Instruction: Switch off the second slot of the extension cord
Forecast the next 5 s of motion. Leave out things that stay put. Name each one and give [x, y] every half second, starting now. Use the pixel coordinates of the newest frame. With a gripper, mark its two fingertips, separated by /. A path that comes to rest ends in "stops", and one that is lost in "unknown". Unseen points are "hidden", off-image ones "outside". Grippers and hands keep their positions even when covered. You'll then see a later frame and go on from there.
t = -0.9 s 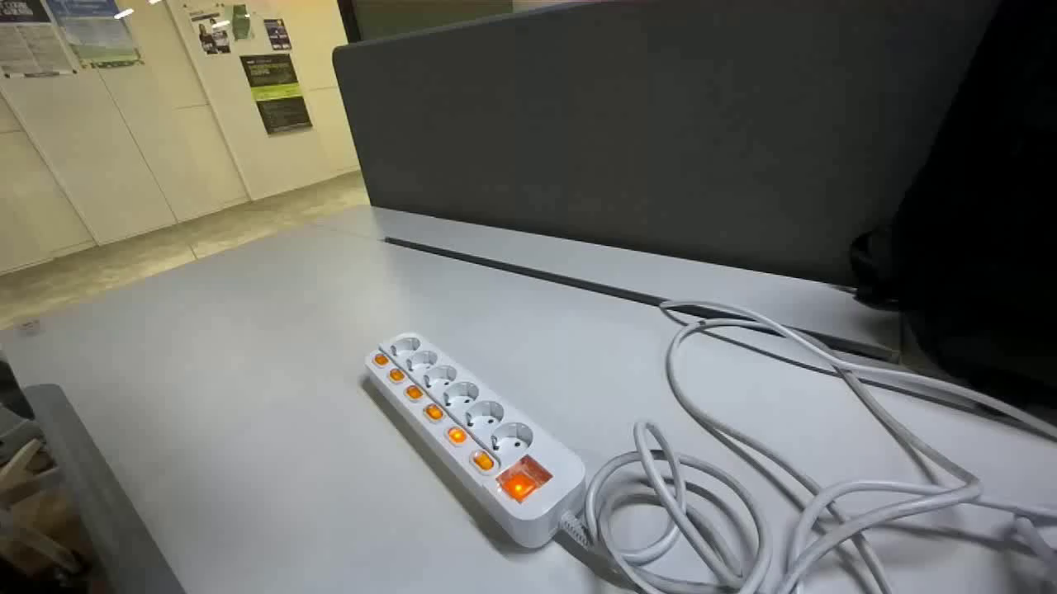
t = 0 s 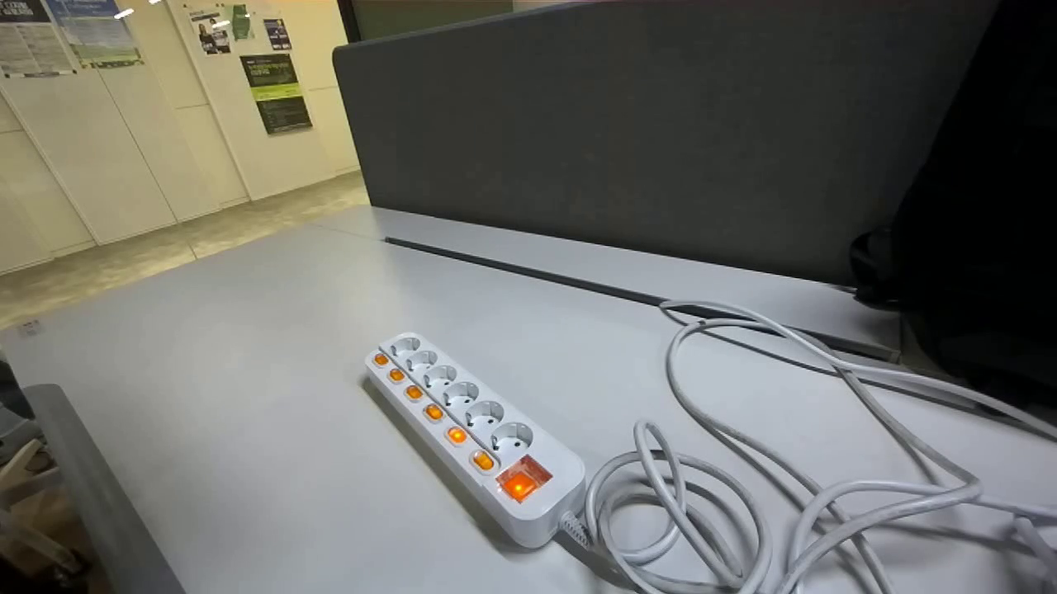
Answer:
gripper: outside outside/[162, 0] [409, 139]/[338, 144] [473, 243]/[413, 237] [451, 338]/[428, 326] [439, 401]/[439, 401] [455, 415]/[455, 414] [450, 410]/[449, 409] [456, 415]/[455, 414] [466, 430]/[465, 430] [458, 437]/[458, 436]

